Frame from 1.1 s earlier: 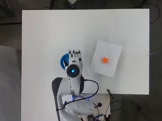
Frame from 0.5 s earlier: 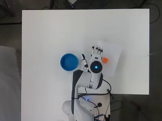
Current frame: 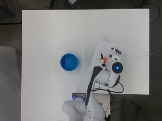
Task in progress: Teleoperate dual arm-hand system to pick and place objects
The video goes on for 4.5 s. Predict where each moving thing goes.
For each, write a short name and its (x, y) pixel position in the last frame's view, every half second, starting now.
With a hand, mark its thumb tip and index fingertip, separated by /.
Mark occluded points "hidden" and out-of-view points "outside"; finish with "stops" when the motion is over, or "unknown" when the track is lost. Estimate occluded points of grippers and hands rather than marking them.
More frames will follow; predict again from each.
orange cube: (105, 60) hidden hidden hidden hidden (98, 59) (86, 51) (68, 57) hidden hidden
five-fingered robot hand: (101, 53)/(113, 45) (99, 56)/(105, 49) (97, 56)/(100, 51) (95, 56)/(99, 50) (95, 58)/(100, 52) (95, 60)/(101, 54) (83, 52)/(87, 45) (65, 59)/(68, 51) (63, 55)/(67, 44) (60, 51)/(66, 37)

